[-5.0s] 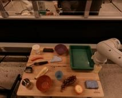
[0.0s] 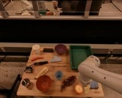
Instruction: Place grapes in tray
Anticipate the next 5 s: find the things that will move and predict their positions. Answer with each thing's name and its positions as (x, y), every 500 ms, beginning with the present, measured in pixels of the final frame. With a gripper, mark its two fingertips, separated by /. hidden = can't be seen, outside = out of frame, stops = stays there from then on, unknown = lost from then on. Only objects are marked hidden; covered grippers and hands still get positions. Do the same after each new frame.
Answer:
bunch of dark red grapes: (69, 82) (69, 82) (69, 82) (69, 82) (69, 82) (69, 82) (69, 82) (69, 82) (69, 81) (70, 78) (72, 71)
robot's right gripper: (86, 92)/(77, 77) (82, 92)/(75, 76) (75, 90)/(69, 74) (71, 85)/(66, 71) (70, 86)/(66, 71) (68, 88)/(65, 74) (67, 87)/(64, 75) (67, 84)/(65, 79) (67, 82)/(67, 81) (68, 77)/(68, 76) (71, 70)/(71, 69)

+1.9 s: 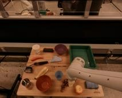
bunch of dark red grapes: (69, 82) (69, 82) (69, 82) (69, 82) (69, 82) (69, 79) (72, 73) (73, 70) (74, 68) (76, 65) (77, 63)
robot's right gripper: (70, 85)/(66, 71) (69, 88)/(66, 73) (68, 88)/(64, 74) (67, 84)/(65, 78) (67, 82)/(66, 81) (68, 78)/(67, 77) (71, 72)/(70, 71) (71, 63)/(70, 62) (72, 55)/(71, 53) (74, 53)/(74, 53) (77, 53)/(76, 53)

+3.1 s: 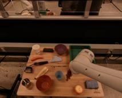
bunch of dark red grapes: (72, 71) (73, 69) (75, 67) (76, 65) (77, 63) (78, 61) (79, 59) (81, 57) (82, 55) (80, 57) (78, 64)
robot's right gripper: (71, 70)/(71, 69) (70, 60)/(70, 59) (73, 55)/(72, 53) (75, 54)/(75, 53) (77, 53)/(76, 52) (79, 54)/(79, 53) (80, 54)/(79, 51) (82, 56)/(81, 51) (84, 58)/(82, 50) (83, 59)/(79, 47) (83, 58)/(80, 47)

